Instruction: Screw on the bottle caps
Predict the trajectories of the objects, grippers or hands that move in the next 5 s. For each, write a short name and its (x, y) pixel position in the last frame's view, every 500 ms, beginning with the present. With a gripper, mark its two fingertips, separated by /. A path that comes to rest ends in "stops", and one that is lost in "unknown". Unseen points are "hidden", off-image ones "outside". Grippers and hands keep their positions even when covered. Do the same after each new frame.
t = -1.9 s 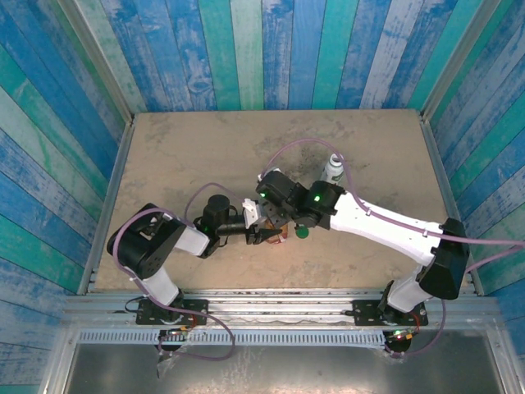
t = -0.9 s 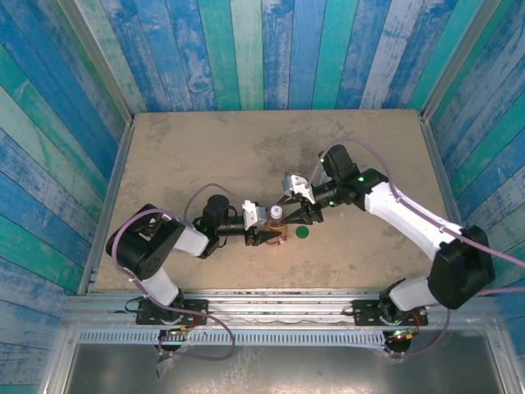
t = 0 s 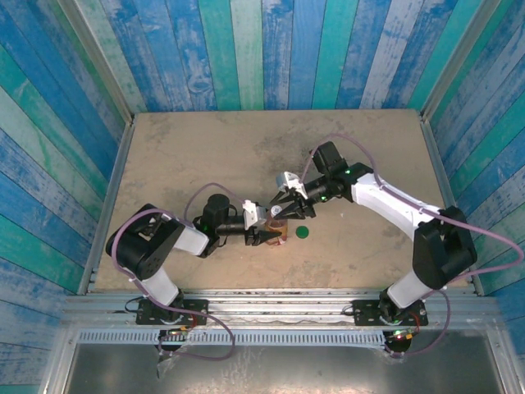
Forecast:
amber tea bottle: (277, 227) (276, 225) (274, 220) (272, 213) (272, 211) (273, 210) (274, 208) (274, 210) (273, 214) (274, 216) (275, 218)
white bottle cap: (276, 211) (276, 208) (274, 201) (276, 196) (275, 193) (273, 190) (273, 189) (273, 191) (272, 194) (273, 197) (273, 199)
robot's left gripper: (278, 217)/(281, 234) (276, 215)/(280, 231) (272, 207)/(280, 222) (262, 200)/(278, 219) (252, 201)/(270, 219) (238, 194)/(261, 208) (253, 195)/(271, 215) (272, 191)/(286, 215) (275, 196)/(285, 213) (275, 196)/(284, 213) (279, 201)/(285, 219)
robot's right gripper: (275, 217)/(272, 205) (274, 214)/(272, 206) (270, 204)/(274, 197) (272, 198)/(279, 193) (270, 196)/(277, 190) (269, 192)/(276, 186) (267, 194)/(272, 186) (270, 201)/(271, 193) (270, 200)/(272, 192) (269, 198)/(277, 190) (282, 207)/(286, 190)

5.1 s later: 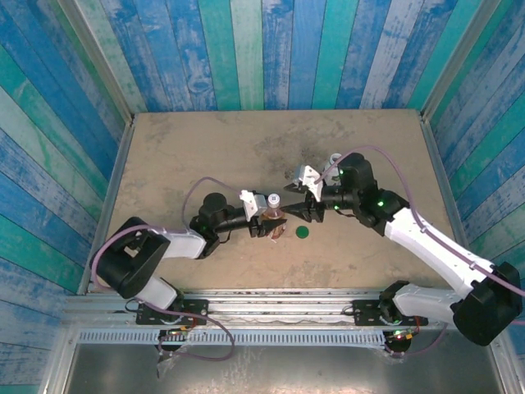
amber tea bottle: (275, 218) (275, 227) (275, 225) (267, 206) (271, 213) (274, 222) (275, 222) (273, 211) (270, 201) (276, 210) (280, 222)
white bottle cap: (273, 199) (273, 206) (272, 204) (267, 188) (269, 197) (271, 206) (273, 206) (274, 193) (274, 181) (278, 189) (281, 201)
robot's left gripper: (279, 201)/(285, 220) (282, 208)/(285, 228) (282, 208)/(284, 229) (268, 187)/(280, 203) (265, 186)/(277, 204) (282, 205)/(285, 228) (286, 212)/(286, 235) (285, 206)/(287, 229) (272, 183)/(285, 198) (275, 184)/(287, 201) (289, 205)/(292, 225)
robot's right gripper: (282, 208)/(286, 190) (274, 215)/(273, 201) (270, 213)/(270, 204) (262, 193)/(267, 185) (266, 210)/(275, 190) (273, 222)/(272, 202) (269, 225)/(266, 208) (268, 215)/(267, 205) (268, 182)/(274, 176) (283, 189)/(295, 171) (283, 210)/(285, 194)

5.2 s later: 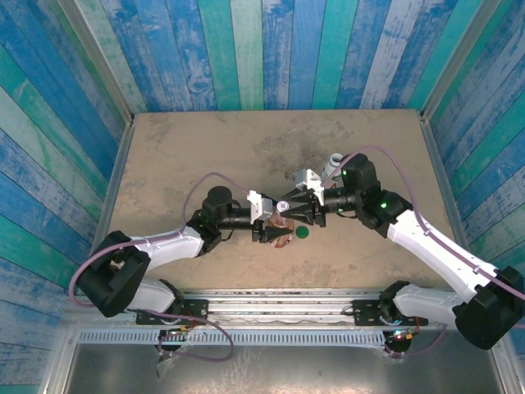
amber tea bottle: (281, 227) (280, 222) (275, 203) (270, 198) (273, 209) (273, 216) (270, 208) (266, 197) (262, 186) (267, 201) (266, 208)
white bottle cap: (282, 206) (281, 201) (277, 182) (269, 174) hidden (279, 210) (278, 201) (276, 189) (274, 179) (280, 191) hidden
robot's left gripper: (290, 210)/(292, 231) (289, 209)/(292, 229) (276, 184)/(289, 199) (270, 183)/(282, 197) (278, 199)/(284, 219) (281, 205)/(284, 226) (281, 206)/(284, 227) (270, 181)/(280, 200) (264, 170)/(275, 186) (271, 185)/(280, 204) (275, 195)/(281, 214)
robot's right gripper: (282, 214)/(282, 200) (279, 210)/(279, 201) (272, 183)/(279, 177) (276, 198)/(288, 180) (286, 217)/(286, 195) (284, 215)/(281, 198) (282, 214)/(280, 204) (274, 193)/(279, 185) (271, 180)/(283, 178) (285, 196)/(294, 169) (284, 210)/(278, 190)

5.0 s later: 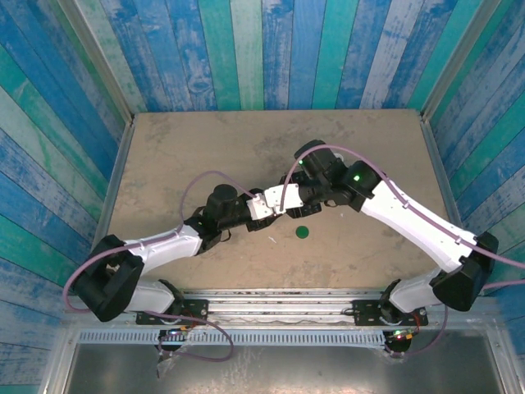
amber tea bottle: (266, 208) (266, 209) (266, 209) (266, 199) (269, 197) (273, 205) (274, 209) (274, 203) (274, 198) (274, 192) (277, 198)
white bottle cap: hidden hidden hidden hidden (283, 188) (285, 198) (285, 202) (286, 196) (287, 189) (288, 183) (291, 189)
robot's left gripper: (275, 195)/(281, 214) (275, 195)/(281, 215) (275, 195)/(281, 215) (271, 178)/(280, 196) (273, 178)/(282, 196) (282, 195)/(286, 216) (284, 198)/(288, 218) (284, 199)/(287, 219) (279, 183)/(286, 203) (281, 180)/(289, 199) (286, 187)/(292, 207)
robot's right gripper: (284, 210)/(278, 189) (281, 208)/(277, 195) (282, 206)/(280, 197) (278, 189)/(282, 182) (281, 190)/(293, 179) (292, 207)/(290, 186) (288, 209)/(285, 196) (287, 208)/(285, 200) (283, 191)/(287, 184) (285, 183)/(299, 178) (296, 202)/(298, 181)

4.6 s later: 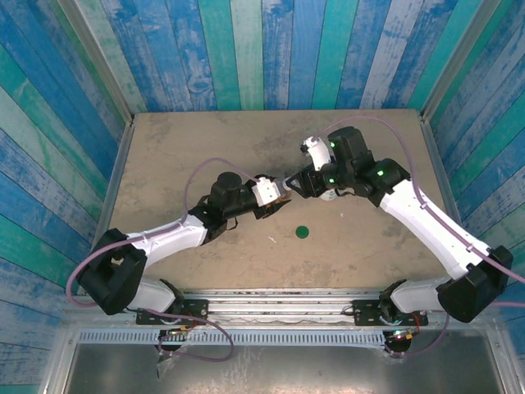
amber tea bottle: (274, 192) (278, 199) (277, 199) (275, 196) (272, 190) (276, 198) (277, 204) (277, 207) (276, 207) (275, 199) (275, 192)
white bottle cap: (288, 184) (292, 190) (290, 190) (288, 186) (287, 181) (290, 190) (290, 197) (290, 200) (288, 200) (288, 190) (289, 183)
robot's left gripper: (282, 181)/(290, 200) (287, 189)/(293, 209) (288, 191)/(293, 212) (280, 178)/(288, 197) (276, 173)/(285, 192) (285, 191)/(290, 211) (287, 197)/(291, 218) (288, 198)/(291, 219) (286, 197)/(289, 218) (281, 179)/(288, 199) (281, 180)/(289, 199)
robot's right gripper: (287, 183)/(303, 173) (296, 203)/(296, 184) (292, 199)/(291, 189) (286, 184)/(290, 177) (286, 176)/(298, 171) (299, 199)/(301, 176) (291, 208)/(290, 193) (291, 206)/(290, 195) (291, 205)/(290, 195) (285, 185)/(290, 180) (285, 183)/(294, 178)

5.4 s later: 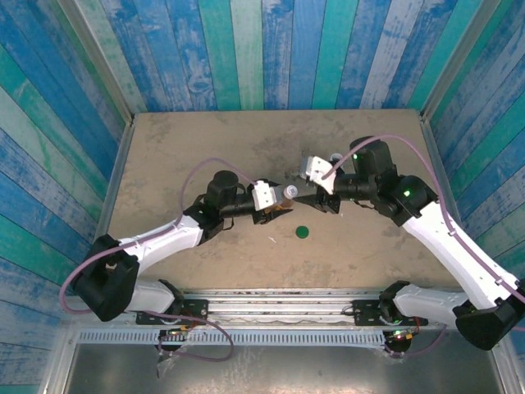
amber tea bottle: (277, 199) (278, 202) (278, 205) (277, 200) (275, 194) (275, 191) (275, 192) (275, 190) (276, 183) (277, 175) (272, 170)
white bottle cap: (291, 191) (291, 195) (291, 198) (290, 191) (288, 184) (287, 180) (286, 177) (285, 172) (281, 163) (277, 154) (268, 148)
robot's left gripper: (286, 189)/(291, 209) (289, 196)/(292, 217) (288, 197)/(291, 218) (284, 189)/(290, 209) (283, 183)/(291, 202) (282, 176)/(291, 196) (284, 178)/(291, 197) (286, 171)/(296, 197) (287, 175)/(294, 196) (277, 159)/(290, 175) (259, 159)/(276, 166)
robot's right gripper: (294, 198)/(298, 178) (290, 203)/(290, 192) (289, 203)/(289, 193) (287, 193)/(289, 185) (287, 185)/(292, 179) (290, 182)/(300, 171) (282, 178)/(285, 174) (281, 179)/(285, 173) (284, 179)/(288, 172) (291, 183)/(306, 160) (289, 188)/(304, 166)

